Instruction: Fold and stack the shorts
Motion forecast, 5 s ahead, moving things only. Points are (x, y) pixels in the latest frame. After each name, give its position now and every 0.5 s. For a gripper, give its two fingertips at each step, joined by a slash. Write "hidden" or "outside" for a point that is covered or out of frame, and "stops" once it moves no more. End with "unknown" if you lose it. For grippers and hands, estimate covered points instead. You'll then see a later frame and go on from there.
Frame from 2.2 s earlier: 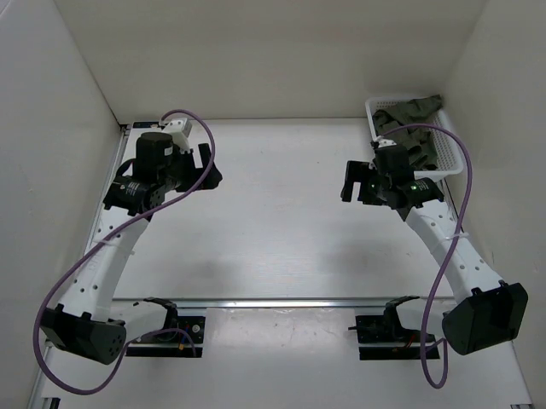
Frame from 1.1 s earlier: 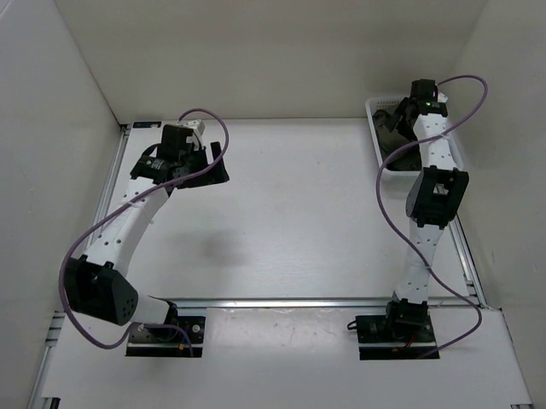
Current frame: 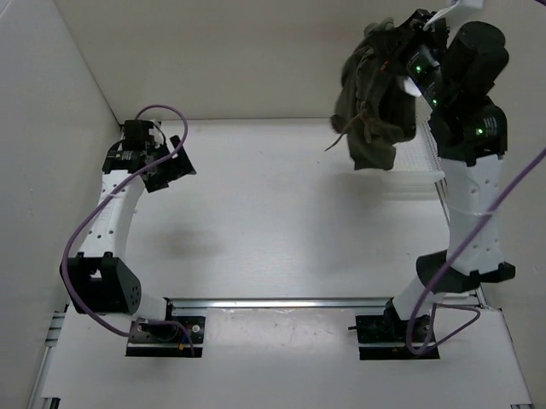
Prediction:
olive green shorts: (374, 98) (293, 178) (283, 218) (282, 218) (276, 211) (266, 198) (267, 201) (267, 201) (267, 199) (264, 200) (258, 204)
robot's left gripper: (169, 184)/(194, 171) (146, 176)/(172, 160) (196, 214)/(221, 204) (236, 227)/(246, 224) (227, 181)/(227, 181) (196, 150)/(217, 141) (242, 224)/(242, 224) (254, 252)/(266, 251) (254, 243)/(254, 243) (199, 182)/(199, 181) (180, 203)/(200, 193)
robot's right gripper: (375, 34)/(376, 34) (320, 104)/(323, 104) (324, 197)/(349, 202) (341, 211)/(360, 221) (332, 213)/(332, 213) (328, 201)/(331, 202) (326, 214)/(345, 222) (319, 221)/(334, 229) (323, 221)/(323, 221) (330, 212)/(330, 212) (327, 210)/(339, 216)

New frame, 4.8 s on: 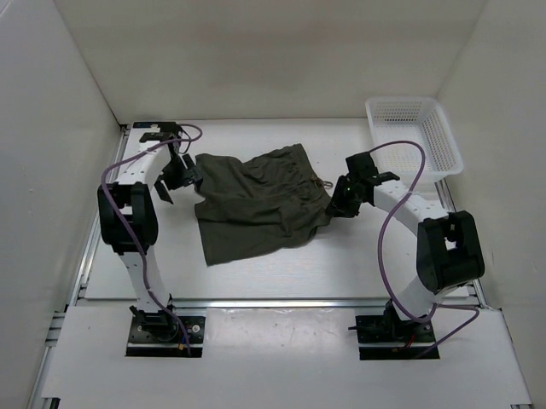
olive green shorts: (258, 204) (258, 204) (258, 203) (261, 186) (267, 172) (273, 207) (273, 207) (276, 201) (281, 189) (278, 217) (278, 217)
robot's left gripper: (174, 201)/(197, 190) (193, 264)/(217, 250) (212, 266)/(224, 258) (205, 200)/(205, 200) (189, 182)/(189, 182) (184, 238)/(203, 223) (193, 259)/(216, 244) (214, 245)/(214, 245) (211, 213)/(211, 213) (197, 228)/(218, 213) (211, 179)/(231, 168)
robot's right gripper: (327, 211)/(335, 214) (324, 217)/(346, 227) (327, 223)/(336, 228) (329, 188)/(329, 188) (342, 174)/(342, 174) (351, 240)/(366, 248) (341, 232)/(357, 244) (343, 235)/(344, 235) (352, 212)/(352, 212) (350, 233)/(371, 242) (337, 165)/(355, 172)

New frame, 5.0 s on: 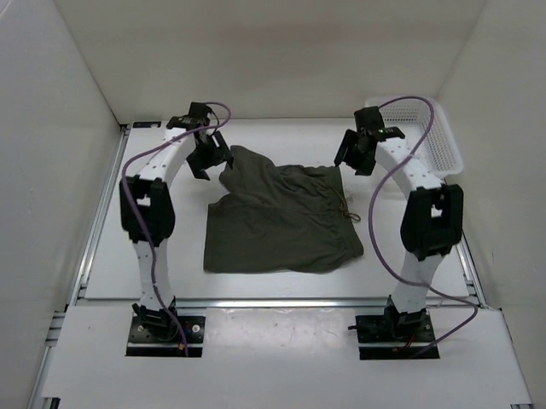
olive green shorts: (278, 217) (278, 217) (274, 215) (272, 213) (272, 213) (272, 213) (272, 210) (264, 200) stops
robot's left gripper: (210, 179)/(231, 168) (217, 183)/(234, 175) (222, 180)/(222, 180) (206, 183)/(208, 182) (198, 161)/(215, 151) (210, 161)/(219, 155) (213, 149)/(213, 149) (193, 137)/(210, 123) (164, 155)/(182, 139) (183, 269)/(202, 250) (203, 262)/(203, 262)
robot's right gripper: (338, 166)/(356, 173) (330, 167)/(344, 172) (337, 169)/(337, 169) (343, 161)/(343, 161) (342, 161)/(342, 161) (341, 162)/(341, 162) (341, 160)/(341, 160) (329, 146)/(345, 152) (326, 140)/(342, 146) (338, 235)/(352, 242) (333, 230)/(344, 238)

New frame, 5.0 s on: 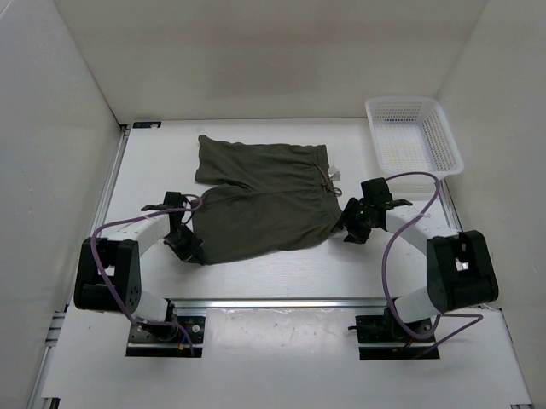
olive green shorts: (263, 199) (264, 197) (270, 203) (270, 216) (268, 216) (268, 216) (279, 212) (284, 214) stops
robot's left gripper: (203, 262)/(203, 262) (203, 252)/(203, 252) (199, 251)/(199, 251) (191, 198)/(191, 198) (197, 200)/(197, 200) (194, 201)/(194, 201) (199, 218)/(199, 218) (233, 232)/(233, 232) (234, 230)/(234, 230) stops
robot's right gripper: (332, 231)/(344, 238) (333, 228)/(333, 228) (349, 243)/(349, 243) (369, 227)/(369, 227) (311, 249)/(330, 252) (296, 276)/(312, 277) (340, 265)/(340, 265) (338, 250)/(355, 258) (340, 267)/(350, 278) (344, 263)/(352, 272) (346, 258)/(356, 269)

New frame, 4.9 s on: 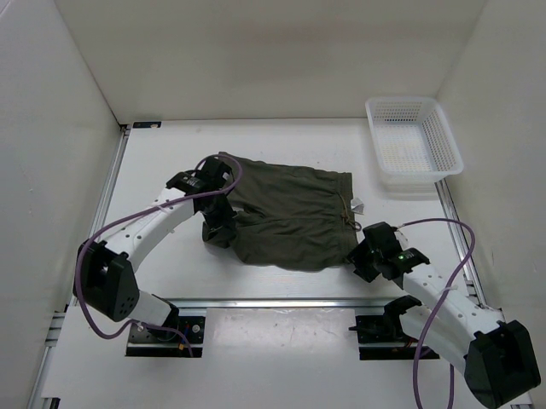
olive green shorts: (285, 213) (285, 213) (278, 207) (288, 212) (284, 199) (283, 186) stops
robot's left gripper: (234, 228)/(234, 228) (235, 228)/(235, 228) (234, 227)/(234, 227) (222, 228)/(222, 228) (214, 176)/(214, 176) (220, 138)/(220, 138) (204, 164)/(223, 152) (209, 212)/(231, 199) (226, 196)/(226, 196) (217, 189)/(217, 189) (214, 205)/(234, 193)
robot's right gripper: (346, 258)/(355, 269) (345, 255)/(355, 266) (343, 245)/(343, 245) (361, 251)/(361, 251) (372, 220)/(372, 220) (367, 173)/(368, 174) (355, 156)/(371, 165) (346, 204)/(364, 218) (343, 204)/(352, 212) (346, 198)/(348, 199) (345, 197)/(347, 198)

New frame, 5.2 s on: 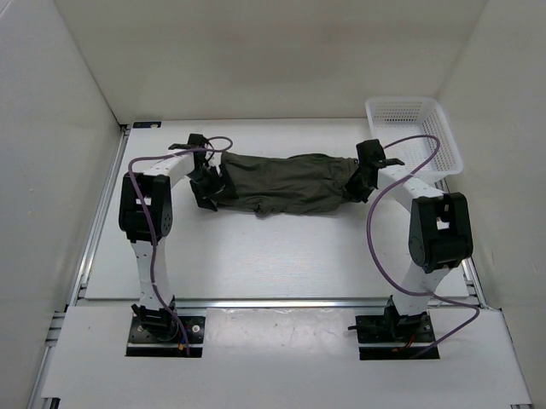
olive green shorts: (285, 183) (287, 182) (275, 215) (273, 230) (273, 231) (273, 232) (273, 232) (278, 230) (300, 224) (291, 224) (267, 232)
robot's left gripper: (218, 210)/(237, 198) (224, 198)/(224, 198) (205, 233)/(207, 232) (185, 218)/(209, 205) (184, 220)/(208, 206) (186, 221)/(210, 209) (187, 222)/(212, 209) (189, 222)/(213, 210) (213, 235)/(213, 235) (233, 231)/(233, 231) (235, 231)/(235, 231)
robot's right gripper: (346, 197)/(347, 198) (347, 197)/(349, 198) (341, 231)/(343, 232) (345, 241)/(366, 255) (344, 239)/(356, 250) (345, 253)/(364, 269) (341, 244)/(356, 264) (349, 250)/(350, 250) (373, 216)/(375, 217) (332, 195)/(335, 195) (269, 213)/(271, 212)

